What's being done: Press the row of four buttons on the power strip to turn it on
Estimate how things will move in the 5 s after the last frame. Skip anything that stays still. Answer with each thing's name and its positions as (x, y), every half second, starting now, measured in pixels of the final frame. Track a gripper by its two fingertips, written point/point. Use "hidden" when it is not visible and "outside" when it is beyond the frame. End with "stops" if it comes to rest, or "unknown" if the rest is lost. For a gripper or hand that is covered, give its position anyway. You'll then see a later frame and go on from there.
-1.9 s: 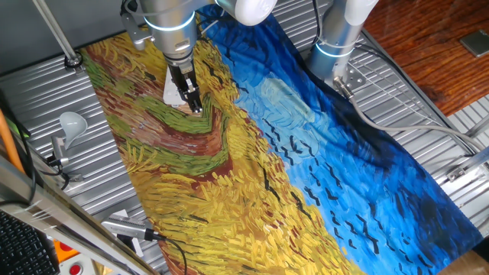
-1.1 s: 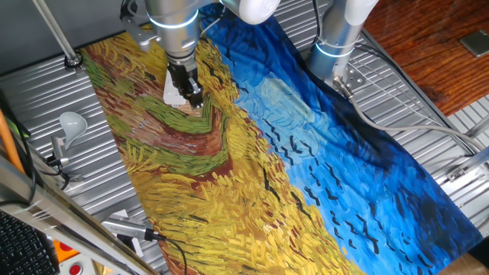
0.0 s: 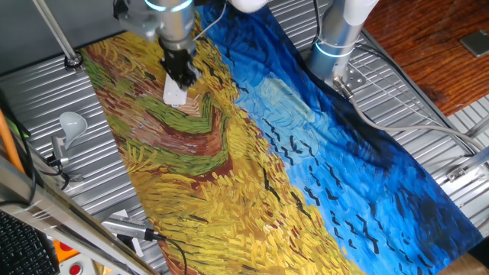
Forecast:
black robot gripper: (182, 89)/(196, 82) (175, 66)/(186, 69) (172, 59)/(188, 64) (172, 56)/(191, 63) (172, 44)/(193, 50) (170, 37)/(194, 44) (170, 39)/(194, 45) (170, 44)/(194, 49) (170, 49)/(194, 54) (169, 53)/(194, 58) (168, 55)/(194, 58)

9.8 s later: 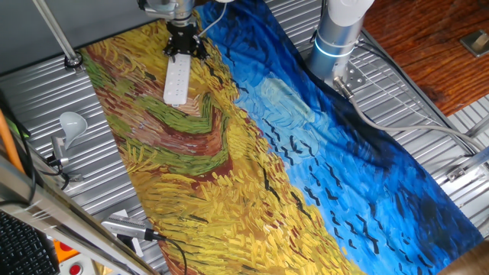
black robot gripper: (173, 62)/(200, 64) (174, 62)/(200, 64) (174, 62)/(201, 65) (174, 62)/(201, 65) (174, 62)/(201, 65) (174, 60)/(198, 62) (175, 58)/(192, 59) (177, 58)/(186, 58) stops

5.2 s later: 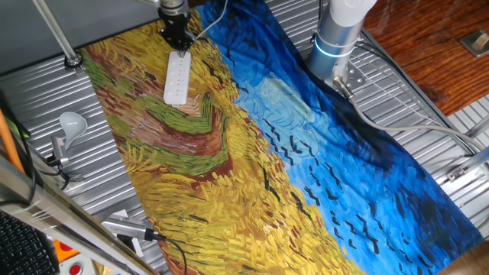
black robot gripper: (180, 57)/(183, 57) (178, 59)/(181, 59) (176, 60)/(179, 60) (174, 60)/(177, 60) (173, 61)/(176, 61) stops

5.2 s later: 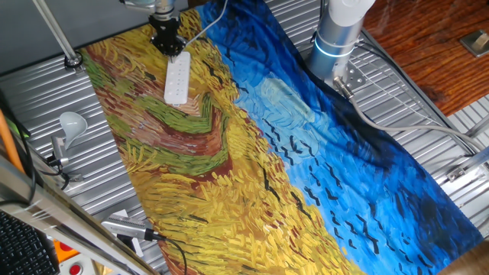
black robot gripper: (171, 63)/(174, 63) (171, 62)/(174, 62) (171, 61)/(174, 61) (171, 61)/(174, 61) (170, 60)/(176, 60) (168, 57)/(186, 60) (167, 56)/(193, 60) (170, 57)/(193, 60) (168, 56)/(195, 60) (171, 59)/(197, 62) (172, 60)/(199, 64)

